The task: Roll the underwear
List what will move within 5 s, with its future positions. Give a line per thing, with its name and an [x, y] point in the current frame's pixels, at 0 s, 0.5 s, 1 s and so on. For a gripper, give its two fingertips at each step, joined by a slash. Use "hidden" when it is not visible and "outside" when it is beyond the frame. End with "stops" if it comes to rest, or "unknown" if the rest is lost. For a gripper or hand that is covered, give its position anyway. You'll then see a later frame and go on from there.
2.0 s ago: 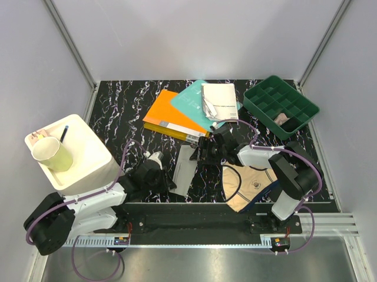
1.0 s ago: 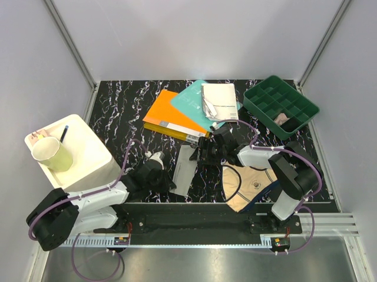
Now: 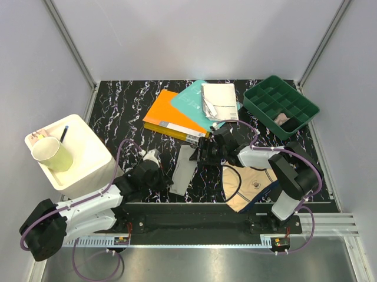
grey underwear: [184, 170] [183, 170] [183, 170] [183, 170] [184, 170] [186, 173] [187, 173] [187, 175] [188, 175] [192, 177] [190, 179]
robot's left gripper: [172, 182]/[172, 182] [163, 182]/[172, 180] [168, 182]/[176, 180] [168, 185]/[175, 184] [174, 185]/[174, 185] [177, 189]/[177, 189] [181, 190]/[181, 190] [180, 193]/[180, 193] [179, 194]/[179, 194] [179, 195]/[179, 195] [173, 190]/[180, 188]
robot's right gripper: [191, 160]/[202, 162] [191, 165]/[203, 168] [187, 171]/[199, 173] [186, 170]/[198, 173] [186, 170]/[198, 173] [190, 187]/[201, 179] [185, 204]/[195, 190] [179, 209]/[187, 194] [183, 202]/[187, 195] [183, 201]/[183, 200] [182, 201]/[182, 201]

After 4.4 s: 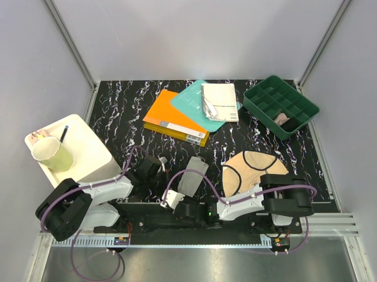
grey underwear: [192, 177] [190, 179] [189, 178] [190, 173] [190, 170] [193, 167] [194, 166] [195, 166] [196, 163] stops
robot's left gripper: [179, 195]/[179, 195] [175, 192]/[181, 189] [166, 188]/[174, 185] [166, 181]/[174, 180] [169, 184]/[177, 185] [173, 176]/[183, 180] [178, 174]/[188, 179] [185, 175]/[186, 176] [189, 173]/[189, 173] stops
robot's right gripper: [183, 201]/[184, 200] [182, 201]/[182, 201] [181, 196]/[181, 196] [186, 190]/[186, 190] [188, 183]/[188, 183] [190, 181]/[190, 181] [191, 181]/[191, 181] [191, 181]/[191, 181] [193, 171]/[202, 172] [199, 176]/[209, 178] [197, 173]/[205, 174]

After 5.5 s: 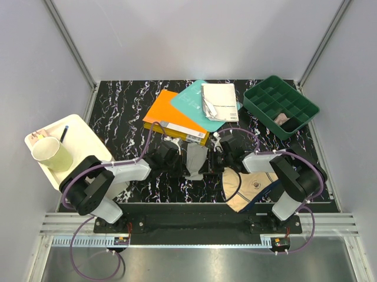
grey underwear: [196, 161] [196, 160] [196, 160] [196, 160] [196, 162] [197, 168] [199, 172] [198, 174] [195, 177] [195, 180] [196, 180]
robot's left gripper: [189, 174]/[189, 174] [184, 172]/[192, 171] [182, 173]/[191, 172] [184, 171]/[189, 171] [189, 170]/[189, 170] [189, 180]/[189, 180] [187, 184]/[187, 184] [187, 185]/[187, 185] [182, 183]/[186, 183] [175, 178]/[182, 178] [176, 180]/[183, 180]
robot's right gripper: [200, 173]/[202, 173] [200, 172]/[200, 172] [200, 172]/[200, 172] [200, 172]/[200, 172] [200, 172]/[202, 172] [195, 183]/[204, 177] [189, 194]/[195, 185] [191, 193]/[195, 188] [189, 192]/[189, 192] [192, 195]/[192, 195] [192, 194]/[192, 194]

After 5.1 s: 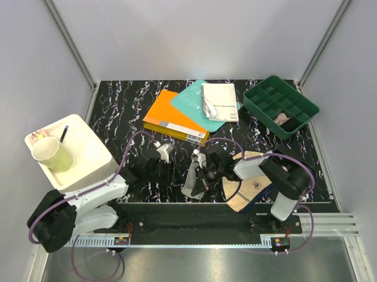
robot's left gripper: [178, 181]/[184, 181] [185, 183]/[191, 184] [189, 185]/[192, 186] [193, 186]/[193, 186] [192, 186]/[192, 186] [193, 186]/[193, 186] [193, 186]/[193, 186] [188, 184]/[195, 182] [186, 181]/[195, 180] [187, 180]/[195, 179] [189, 180]/[189, 180]
robot's right gripper: [192, 194]/[192, 194] [193, 192]/[193, 192] [194, 191]/[194, 191] [194, 189]/[196, 190] [197, 183]/[204, 181] [197, 191]/[204, 186] [203, 190]/[203, 190] stops

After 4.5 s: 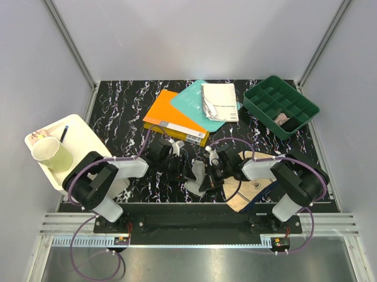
robot's right gripper: [200, 190]/[200, 190] [200, 190]/[200, 190] [201, 190]/[201, 190] [200, 190]/[200, 190] [200, 190]/[200, 190] [201, 190]/[201, 190] [202, 189]/[204, 190] [197, 187]/[204, 181] [195, 195]/[200, 188] [194, 194]/[198, 188] [194, 190]/[194, 190]

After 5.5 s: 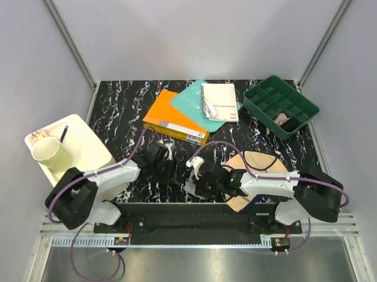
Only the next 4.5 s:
robot's left gripper: [172, 182]/[182, 182] [173, 182]/[182, 182] [180, 181]/[189, 183] [183, 183]/[191, 184] [191, 182]/[192, 182] [191, 183]/[191, 183] [192, 185]/[192, 185] [192, 185]/[192, 185] [190, 186]/[190, 186] [181, 186]/[189, 186]
robot's right gripper: [196, 193]/[196, 193] [195, 190]/[195, 190] [196, 190]/[196, 190] [197, 190]/[197, 190] [197, 190]/[197, 190] [198, 182]/[207, 183] [203, 189]/[214, 194] [200, 189]/[210, 194] [204, 193]/[205, 193] [203, 190]/[203, 190]

